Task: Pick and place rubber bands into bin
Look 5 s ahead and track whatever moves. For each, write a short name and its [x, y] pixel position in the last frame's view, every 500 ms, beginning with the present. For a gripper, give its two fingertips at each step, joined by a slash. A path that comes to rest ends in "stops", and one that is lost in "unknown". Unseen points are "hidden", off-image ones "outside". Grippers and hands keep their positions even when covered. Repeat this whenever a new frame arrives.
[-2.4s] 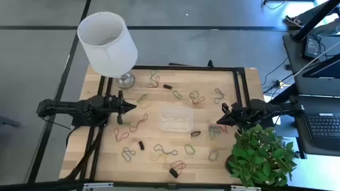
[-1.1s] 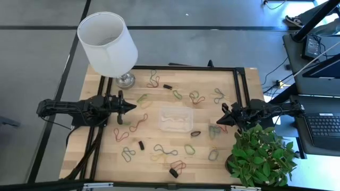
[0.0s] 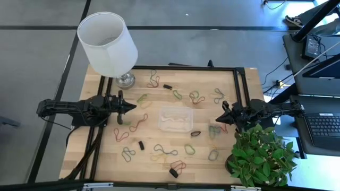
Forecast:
small black rubber band: [195, 134] [195, 134] [195, 134] [195, 134] hidden hidden hidden hidden [167, 125] [168, 123] [175, 123]
robot's right gripper: [216, 121]/[216, 121] [214, 106]/[214, 106] [201, 109]/[201, 109] [201, 126]/[201, 122] [197, 139]/[197, 133] [198, 136]/[198, 133] [203, 129]/[203, 129] [179, 118]/[179, 118] [178, 124]/[178, 123] [178, 125]/[179, 121] [182, 119]/[183, 117]

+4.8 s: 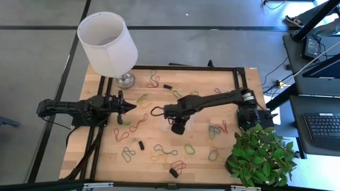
robot's left gripper: [137, 107]/[137, 107] [137, 107]/[137, 107] [137, 106]/[137, 106] [137, 104]/[137, 104] [135, 96]/[135, 96] [144, 103]/[144, 104] [145, 119]/[145, 119] [140, 119]/[143, 123] [140, 123]/[140, 123] [138, 113]/[138, 113] [165, 105]/[165, 105]
robot's right gripper: [180, 122]/[181, 119] [193, 122]/[193, 122] [199, 126]/[199, 125] [204, 125]/[204, 125] [204, 125]/[204, 125] [206, 123]/[206, 123] [210, 122]/[210, 122] stops

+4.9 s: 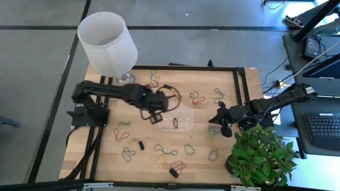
robot's left gripper: [157, 105]/[157, 105] [174, 112]/[174, 112] [172, 115]/[172, 118] [167, 101]/[168, 103] [149, 103]/[149, 103] [137, 103]/[137, 103] stops
robot's right gripper: [209, 122]/[209, 122] [209, 122]/[209, 122] [209, 122]/[209, 122] [208, 122]/[208, 122] [203, 104]/[203, 104] [194, 85]/[194, 85] [193, 86]/[196, 84] [194, 93]/[197, 91] [198, 96]/[200, 95] [197, 91]/[197, 91] [186, 94]/[186, 94]

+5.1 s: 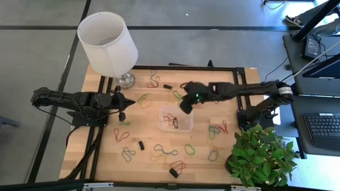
robot's left gripper: [136, 102]/[136, 102] [136, 102]/[136, 102] [136, 102]/[136, 102] [136, 102]/[136, 102] [136, 102]/[136, 102] [136, 102]/[136, 102] [136, 103]/[136, 103] [138, 104]/[138, 104] [145, 111]/[145, 111] [160, 132]/[160, 132] [163, 151]/[163, 155]
robot's right gripper: [182, 99]/[182, 99] [178, 116]/[178, 116] [182, 119]/[183, 118] [181, 125]/[183, 121] [178, 124]/[180, 121] [180, 120]/[181, 118] [178, 119]/[180, 117] [184, 115]/[185, 113] [203, 110]/[203, 110] [214, 109]/[214, 108] [215, 109]/[215, 109]

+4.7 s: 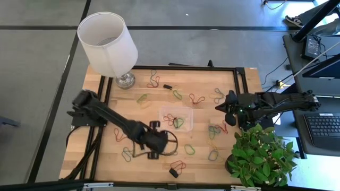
robot's left gripper: [162, 141]/[162, 143] [162, 155]/[162, 159] [161, 155]/[161, 156] [160, 154]/[160, 154] [160, 153]/[160, 155] [162, 151]/[162, 153] [161, 154]/[161, 154] [164, 147]/[164, 147] [172, 114]/[172, 114] [175, 114]/[175, 114] [177, 112]/[177, 115]

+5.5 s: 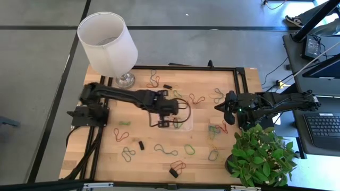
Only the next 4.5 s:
blue-grey rubber band: [219, 96] hidden [219, 96] [219, 96] [219, 96] [219, 96] hidden hidden [186, 110] [184, 113]
robot's left gripper: [168, 110]/[168, 110] [149, 108]/[149, 108] [138, 100]/[138, 100] stops
robot's right gripper: [215, 108]/[215, 108] [202, 97]/[202, 96] [206, 85]/[209, 83] [216, 88]/[220, 87] [215, 91]/[219, 90] [215, 93]/[216, 93] [214, 85]/[215, 85] [202, 86]/[202, 86] [186, 100]/[186, 100] [182, 114]/[182, 114]

